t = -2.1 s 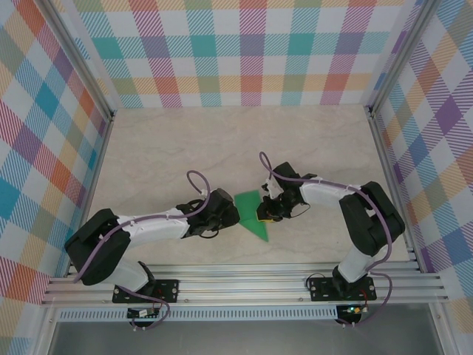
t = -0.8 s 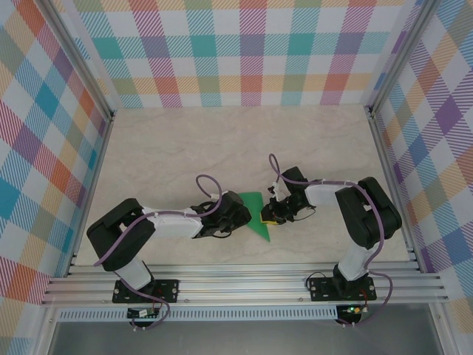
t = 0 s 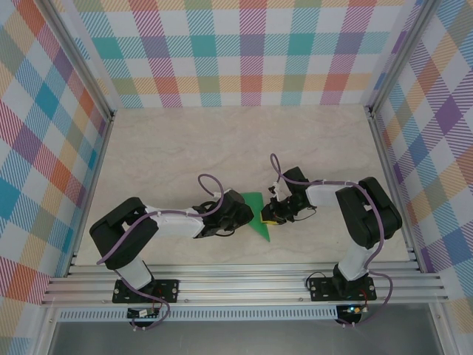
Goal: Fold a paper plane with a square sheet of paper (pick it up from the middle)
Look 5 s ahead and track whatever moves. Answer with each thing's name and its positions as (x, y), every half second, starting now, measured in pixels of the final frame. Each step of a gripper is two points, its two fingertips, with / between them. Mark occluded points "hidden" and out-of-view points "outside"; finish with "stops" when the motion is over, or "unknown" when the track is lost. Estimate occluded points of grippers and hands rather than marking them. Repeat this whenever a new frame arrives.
robot's left gripper: (244, 218)/(250, 214) (250, 213)/(252, 212) (252, 213)/(252, 213) (252, 214)/(252, 214) (253, 212)/(254, 212) (253, 214)/(253, 213) (254, 213)/(254, 213) (252, 215)/(256, 214) (253, 211)/(258, 210) (257, 212)/(259, 211) (257, 210)/(257, 210)
robot's right gripper: (261, 220)/(264, 221) (262, 220)/(265, 221) (267, 217)/(272, 218) (267, 223)/(270, 223) (267, 224)/(269, 225) (269, 220)/(273, 220) (264, 228)/(266, 229) stops

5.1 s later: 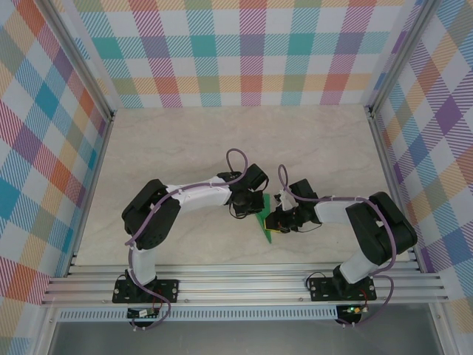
robot's left gripper: (256, 210)/(256, 210) (256, 209)/(256, 209) (257, 210)/(257, 210) (258, 210)/(258, 210) (259, 209)/(259, 209) (259, 209)/(259, 209) (256, 207)/(260, 206) (243, 201)/(252, 198) (253, 201)/(260, 199) (255, 208)/(262, 206) (259, 204)/(266, 202)
robot's right gripper: (264, 228)/(266, 228) (264, 223)/(268, 224) (261, 221)/(268, 222) (259, 224)/(266, 224) (259, 225)/(268, 225) (262, 224)/(266, 224) (264, 223)/(264, 223) (260, 222)/(260, 222) (262, 222)/(263, 222) (263, 223)/(264, 223) (264, 218)/(269, 220)

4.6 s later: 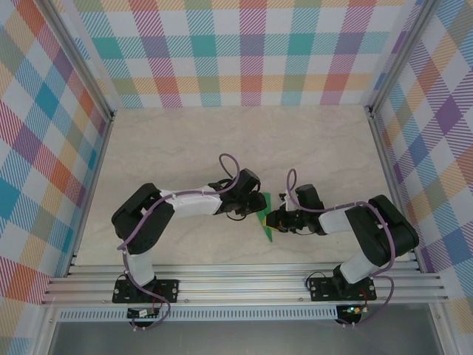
robot's left gripper: (256, 207)/(263, 205) (260, 204)/(266, 202) (261, 204)/(267, 203) (257, 201)/(265, 199) (254, 200)/(263, 197) (257, 202)/(266, 199) (258, 204)/(266, 201) (259, 204)/(267, 201) (262, 203)/(269, 200) (261, 198)/(270, 194) (254, 199)/(264, 196)
robot's right gripper: (263, 223)/(264, 224) (264, 217)/(270, 219) (263, 219)/(270, 220) (265, 217)/(266, 217) (263, 216)/(263, 216) (264, 220)/(264, 220) (265, 221)/(265, 221) (268, 220)/(272, 222) (274, 225)/(276, 226) (273, 225)/(273, 225) (267, 222)/(267, 222)

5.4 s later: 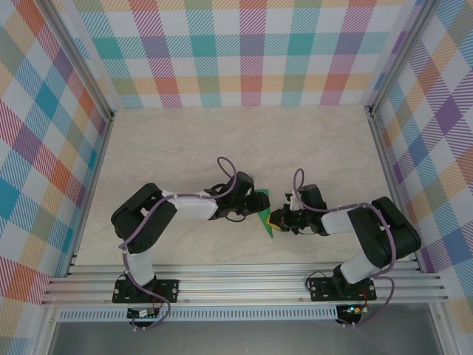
robot's left gripper: (259, 207)/(268, 204) (262, 206)/(271, 203) (263, 205)/(272, 202) (264, 205)/(273, 203) (267, 204)/(276, 201) (271, 203)/(280, 200) stops
robot's right gripper: (267, 221)/(267, 221) (267, 222)/(269, 223) (270, 221)/(275, 225) (271, 222)/(277, 225) (273, 223)/(276, 225) (274, 224)/(276, 226) (274, 224)/(276, 226) (274, 218)/(283, 223) (271, 219)/(281, 224) (271, 219)/(279, 224) (268, 216)/(278, 221)

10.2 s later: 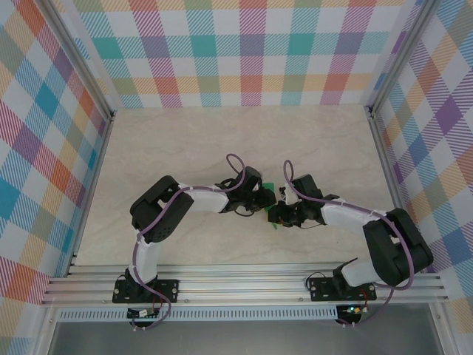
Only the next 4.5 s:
robot's right gripper: (266, 220)/(269, 221) (265, 217)/(268, 218) (270, 219)/(272, 219) (271, 215)/(276, 216) (275, 219)/(283, 220) (274, 219)/(282, 220) stops

